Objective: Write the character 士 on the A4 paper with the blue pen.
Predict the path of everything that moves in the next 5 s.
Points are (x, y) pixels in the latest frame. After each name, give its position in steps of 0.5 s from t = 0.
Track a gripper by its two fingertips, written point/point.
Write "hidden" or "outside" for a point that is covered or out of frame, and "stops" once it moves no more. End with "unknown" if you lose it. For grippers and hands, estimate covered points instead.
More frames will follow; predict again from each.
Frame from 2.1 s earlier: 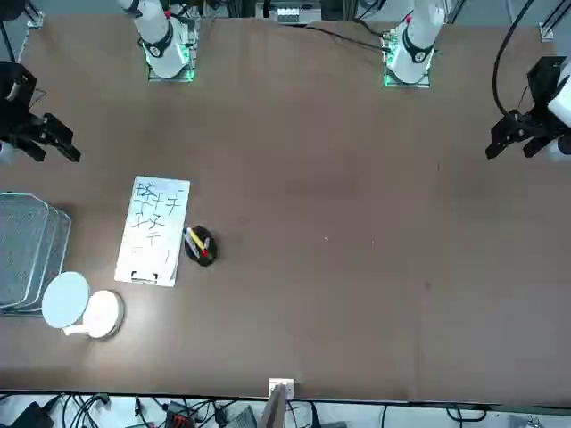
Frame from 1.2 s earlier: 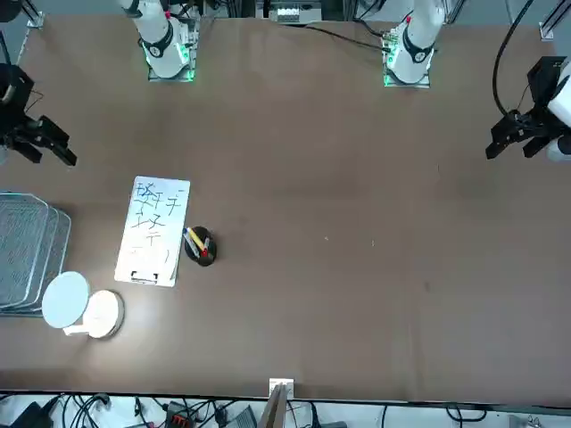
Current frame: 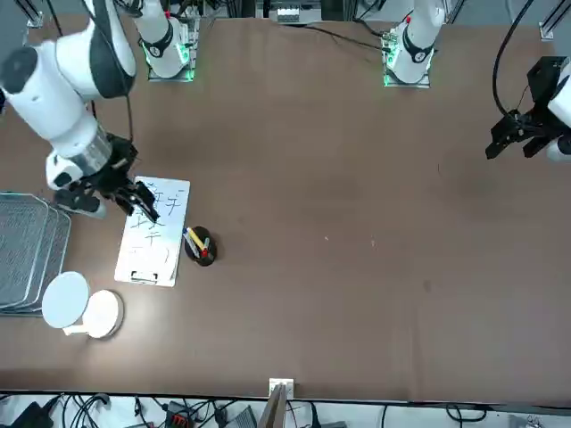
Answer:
left gripper: (130, 214)/(157, 221) (154, 220)/(178, 226) (166, 223)/(186, 228) (176, 226)/(194, 229) (177, 229)/(194, 230) (178, 231)/(194, 232) (181, 235)/(195, 235) (183, 237)/(197, 237) stops

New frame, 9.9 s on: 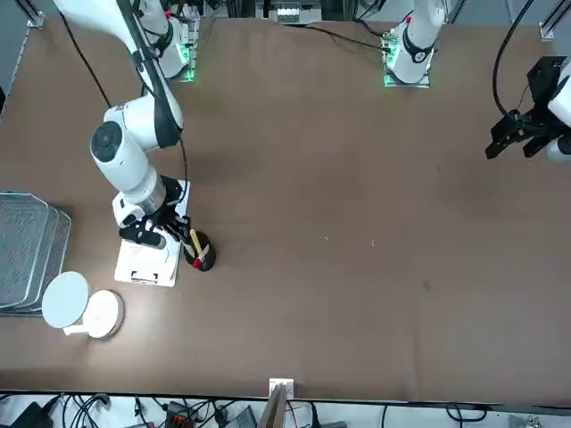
blue pen: (185, 243) (177, 237) (143, 224) (113, 214) (109, 219) (108, 224) (111, 226) stops
left gripper: (185, 244)/(188, 243) (178, 239)/(181, 237) (143, 226)/(147, 222) (114, 217)/(117, 212) (112, 223)/(115, 219) (110, 228)/(113, 224) (113, 229)/(116, 225) stops

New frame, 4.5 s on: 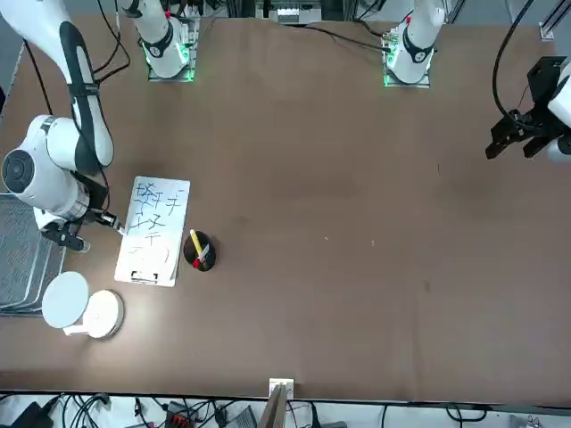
blue pen: (113, 225) (114, 225) (115, 225) (116, 226) (117, 226) (119, 226) (122, 228) (124, 229) (120, 228) (114, 228) (113, 229)

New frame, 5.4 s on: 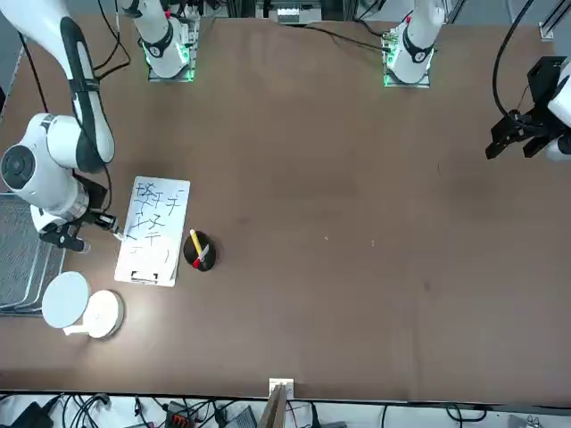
blue pen: (112, 230) (112, 230) (112, 231) (112, 231) (112, 231) (112, 231) (112, 232) (114, 233) (117, 234) (121, 235) (124, 235)
left gripper: (113, 234)/(117, 230) (113, 234)/(117, 230) (113, 235)/(117, 231) (113, 235)/(117, 231) (113, 235)/(117, 231) (113, 235)/(117, 231) (114, 235)/(118, 232) (116, 236)/(120, 233) (119, 237)/(123, 233) (123, 238)/(126, 234) (126, 239)/(128, 235)

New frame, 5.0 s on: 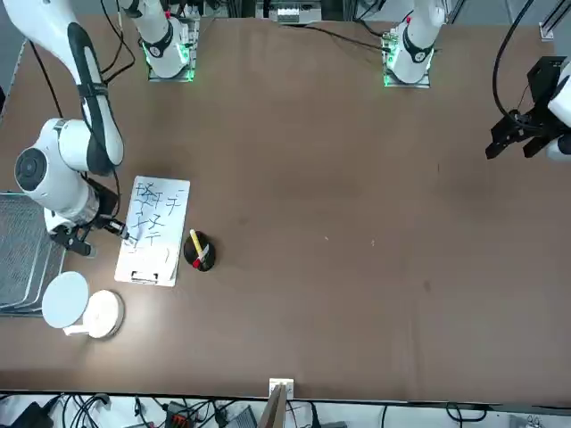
blue pen: (124, 235) (126, 236) (127, 237) (120, 236) (113, 235) (107, 236) (105, 238) (105, 240) (108, 240) stops
left gripper: (126, 239)/(128, 235) (128, 240)/(131, 235) (128, 241)/(132, 236) (121, 239)/(125, 235) (112, 237)/(116, 233) (105, 236)/(111, 231) (101, 237)/(108, 232) (100, 238)/(106, 233) (103, 238)/(109, 234) stops

